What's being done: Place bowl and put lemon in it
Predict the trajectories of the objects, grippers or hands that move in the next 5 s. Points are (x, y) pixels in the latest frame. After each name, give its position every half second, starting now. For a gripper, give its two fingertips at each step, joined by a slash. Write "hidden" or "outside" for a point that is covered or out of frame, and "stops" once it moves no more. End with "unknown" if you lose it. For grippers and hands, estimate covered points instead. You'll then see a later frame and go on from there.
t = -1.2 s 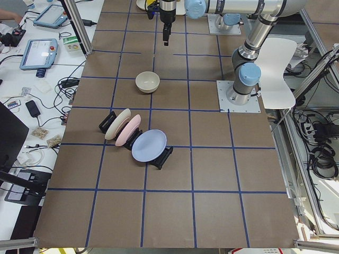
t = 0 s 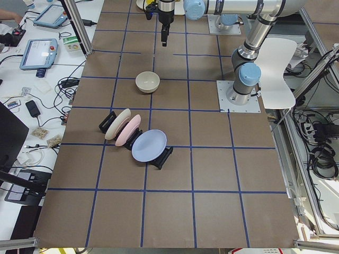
cream bowl: (147, 82) (147, 82) (147, 82) (147, 82) (147, 82) (147, 82) (148, 73) (149, 57) (151, 49) (153, 47) (154, 47)
left gripper: (164, 46)/(164, 42) (155, 63)/(155, 59) (146, 80)/(145, 76) (143, 91)/(141, 87) (142, 96)/(139, 93) (142, 94)/(140, 92) (143, 84)/(142, 82) (146, 68)/(145, 66) (148, 59)/(147, 58) (151, 56)/(150, 54) (148, 56)/(147, 53)

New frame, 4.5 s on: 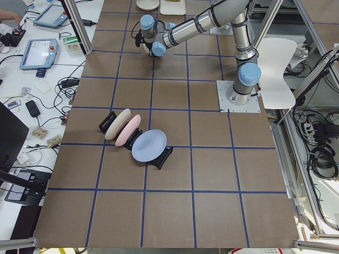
yellow lemon: hidden hidden hidden (151, 35) (152, 39) (154, 44) (155, 47) stops
left gripper: (151, 56)/(150, 54) (148, 56)/(146, 53) (144, 56)/(143, 53) (141, 56)/(139, 52) (145, 55)/(143, 51) (150, 53)/(146, 50) (153, 51)/(149, 49) (155, 50)/(152, 47) (156, 50)/(154, 46) stops
right gripper: outside outside outside (150, 38)/(150, 33) (152, 42)/(152, 38) (153, 46)/(153, 42) (155, 49)/(155, 45) outside outside outside outside

